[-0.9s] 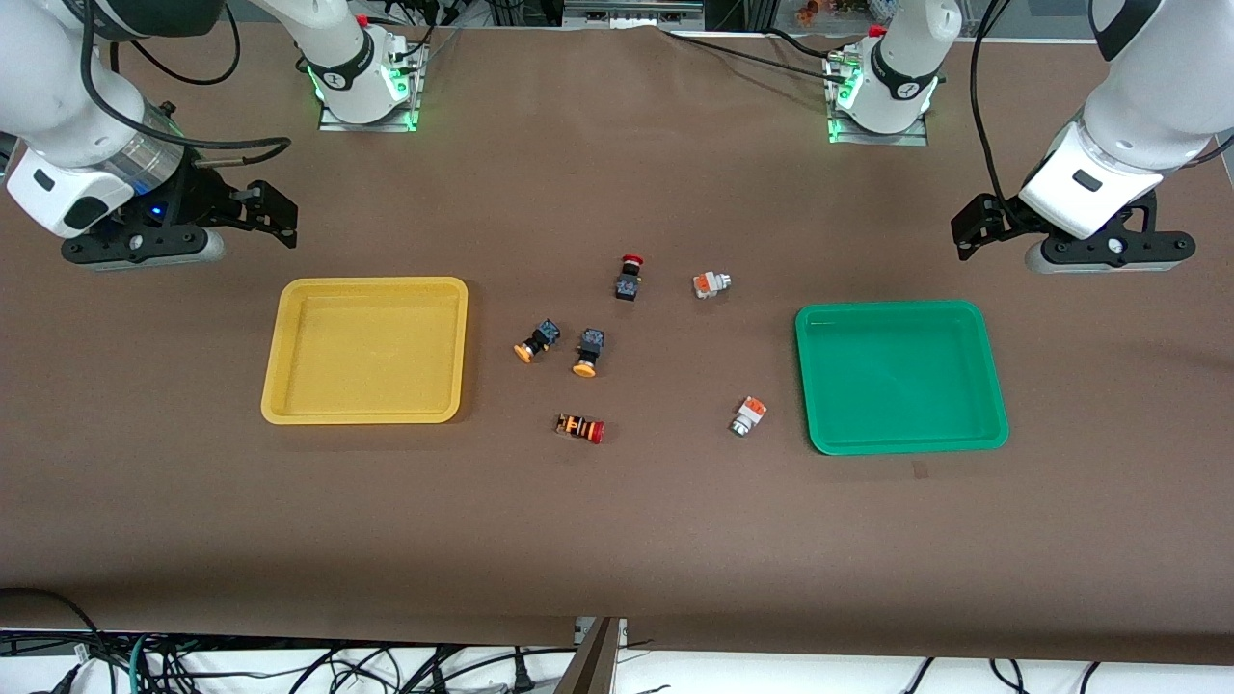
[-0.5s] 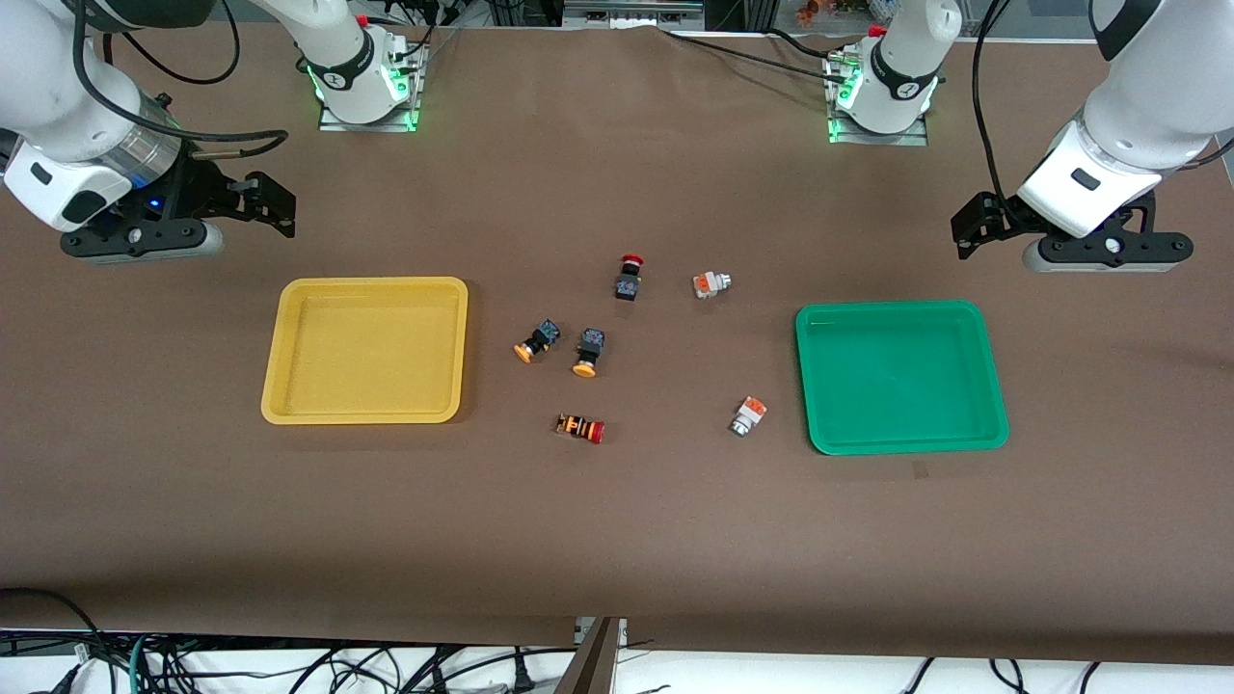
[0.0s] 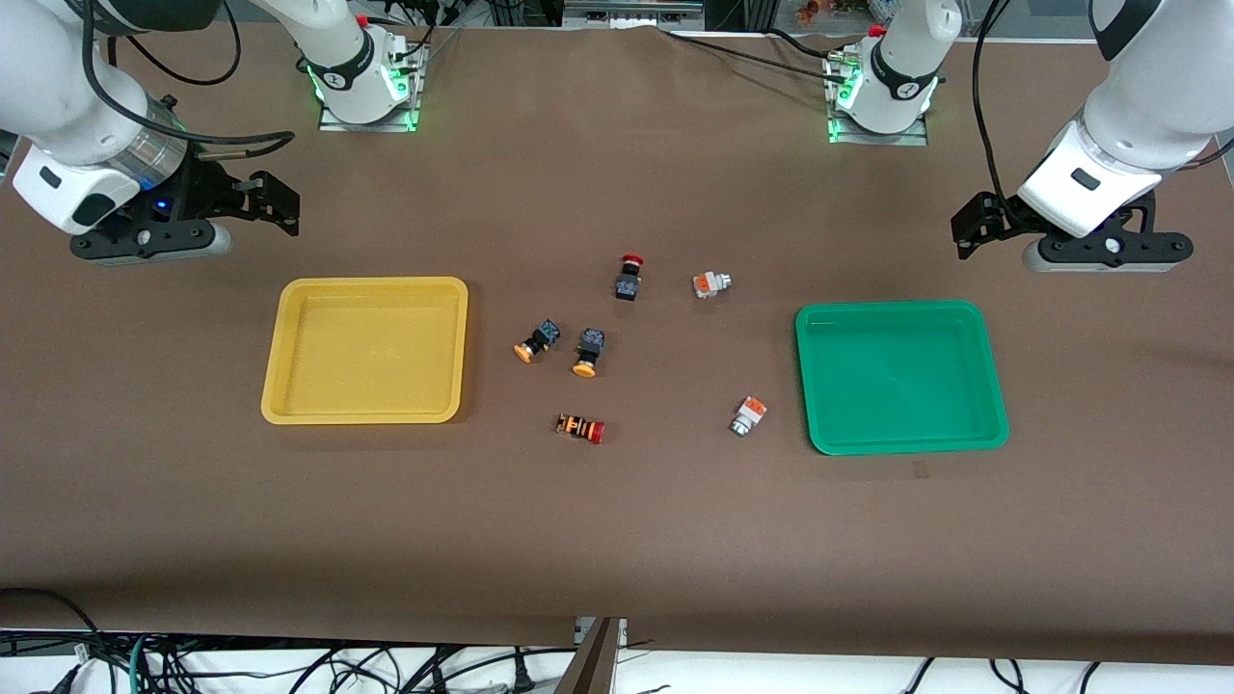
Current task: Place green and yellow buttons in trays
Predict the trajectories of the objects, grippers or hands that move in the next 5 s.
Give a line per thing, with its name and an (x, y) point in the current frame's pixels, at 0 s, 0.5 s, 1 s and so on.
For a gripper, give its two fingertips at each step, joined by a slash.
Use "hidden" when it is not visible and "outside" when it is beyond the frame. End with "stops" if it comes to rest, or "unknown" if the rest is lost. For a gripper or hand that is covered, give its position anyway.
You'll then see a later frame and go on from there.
yellow button with black body: (536, 341) (536, 341) (536, 341) (536, 341) (536, 341) (536, 341) (536, 341) (441, 339) (382, 347) stops
robot's left gripper: (962, 251)/(1039, 251) (962, 251)/(1040, 251) (929, 258)/(1003, 261) (818, 335)/(881, 347) (743, 391)/(792, 414) (731, 398)/(775, 426) (738, 404)/(760, 421) (771, 375)/(791, 391) (869, 371)/(889, 385) (851, 369)/(881, 392) (779, 315)/(827, 344)
robot's right gripper: (219, 239)/(292, 231) (242, 254)/(313, 243) (325, 277)/(390, 279) (449, 313)/(500, 332) (502, 340)/(544, 364) (514, 350)/(550, 371) (529, 351)/(543, 359) (438, 356)/(456, 360) (364, 354)/(393, 356) (397, 354)/(447, 362) (530, 349)/(575, 365)

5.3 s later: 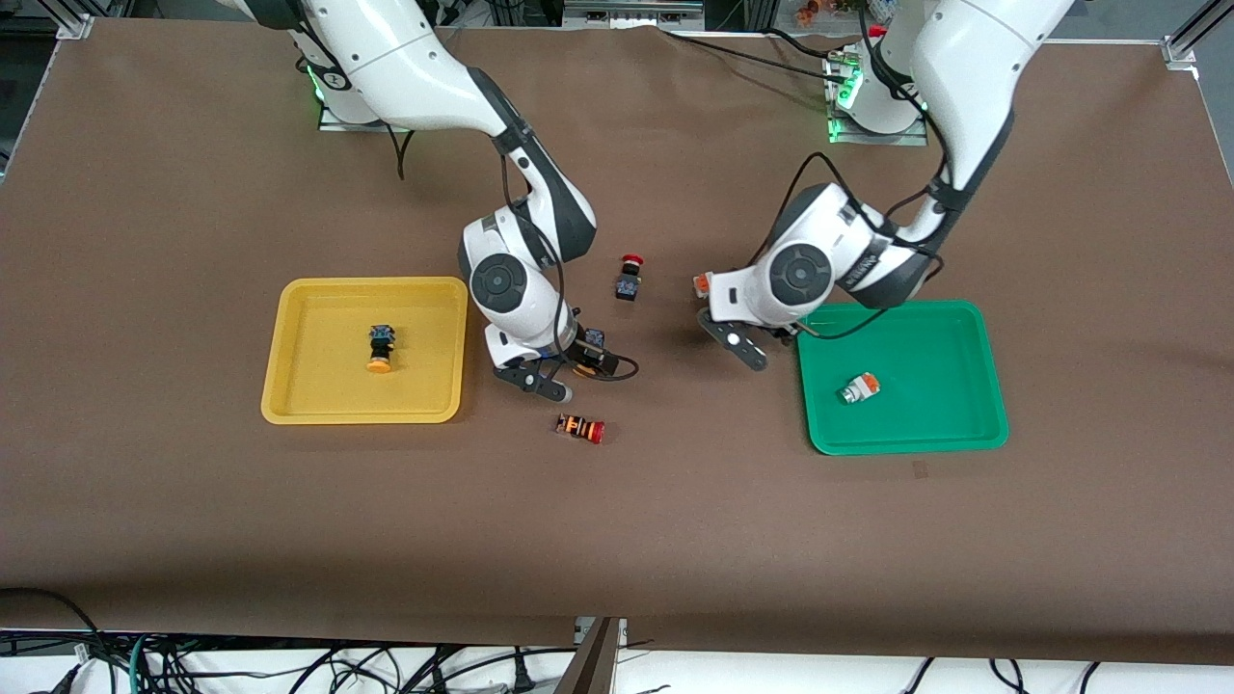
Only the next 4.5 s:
yellow button with black body: (588, 351) (588, 351) (502, 344) (438, 342) (420, 347) stops
white and orange button: (712, 283) (712, 283) (712, 283) (712, 283) hidden hidden hidden (916, 387) stops
robot's left gripper: (730, 294)/(768, 328) (698, 264)/(725, 304) (693, 264)/(712, 299) (710, 283)/(721, 301) (805, 320)/(822, 336) (915, 369)/(936, 382) (905, 375)/(931, 391) (937, 356)/(998, 390) (1003, 323)/(1080, 355) (1013, 283)/(1093, 287)
robot's right gripper: (564, 354)/(606, 371) (573, 364)/(597, 372) (509, 363)/(527, 366) (415, 359)/(433, 359) (403, 358)/(443, 359) (385, 340)/(439, 340) (304, 278)/(369, 272) (248, 246)/(318, 240) (219, 257)/(292, 250) (207, 254)/(281, 248)

